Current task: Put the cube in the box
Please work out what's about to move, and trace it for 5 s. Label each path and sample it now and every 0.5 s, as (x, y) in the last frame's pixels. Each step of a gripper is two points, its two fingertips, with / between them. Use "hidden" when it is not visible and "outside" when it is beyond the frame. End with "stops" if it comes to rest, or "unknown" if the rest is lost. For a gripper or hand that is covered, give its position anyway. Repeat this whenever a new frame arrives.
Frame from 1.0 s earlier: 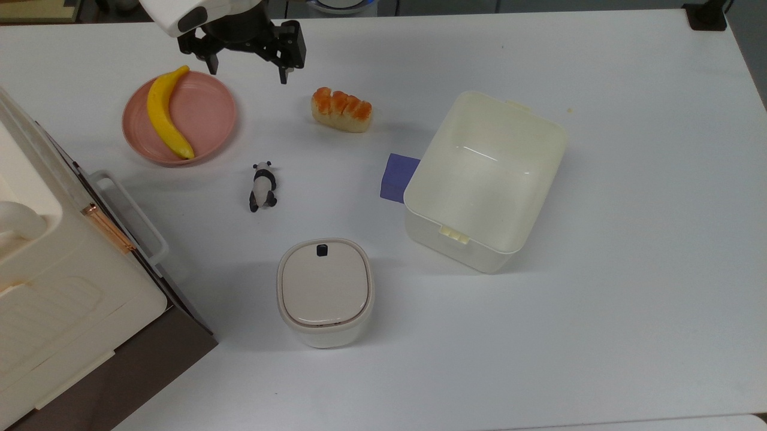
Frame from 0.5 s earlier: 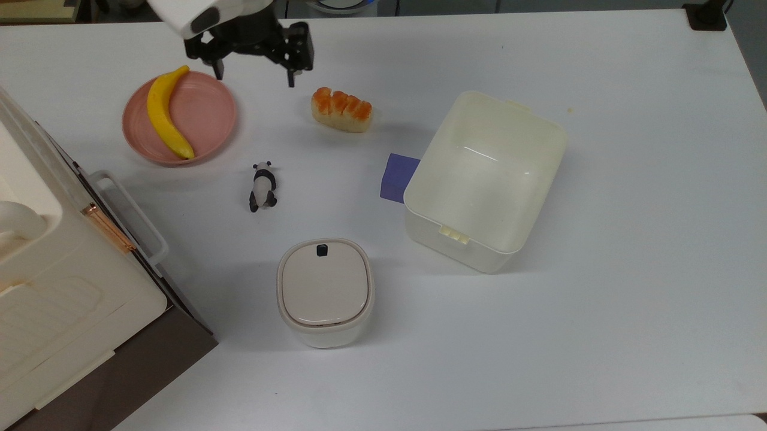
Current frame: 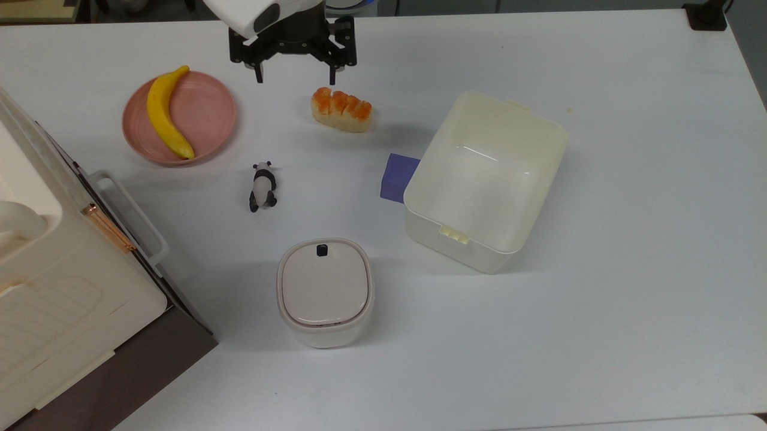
gripper: (263, 78)/(328, 80) (257, 76)/(322, 79) (244, 73)/(309, 77) (240, 71)/(305, 71) (249, 77)/(313, 67) (283, 91)/(339, 63) (344, 137)/(373, 93) (365, 186)/(384, 141) (382, 203)/(397, 159) (391, 202)/(404, 158) (379, 190)/(389, 159)

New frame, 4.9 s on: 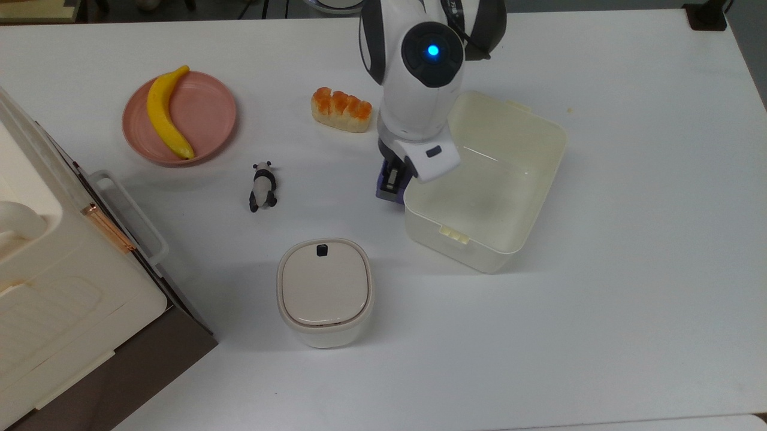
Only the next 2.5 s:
purple cube: (397, 180) (380, 144) (401, 142) (440, 165) (462, 164) (471, 153)
gripper: (390, 195)/(399, 164) (339, 155)/(353, 122) (394, 145)/(409, 111) (456, 164)/(473, 122) (460, 145)/(479, 100) (366, 100)/(414, 64)

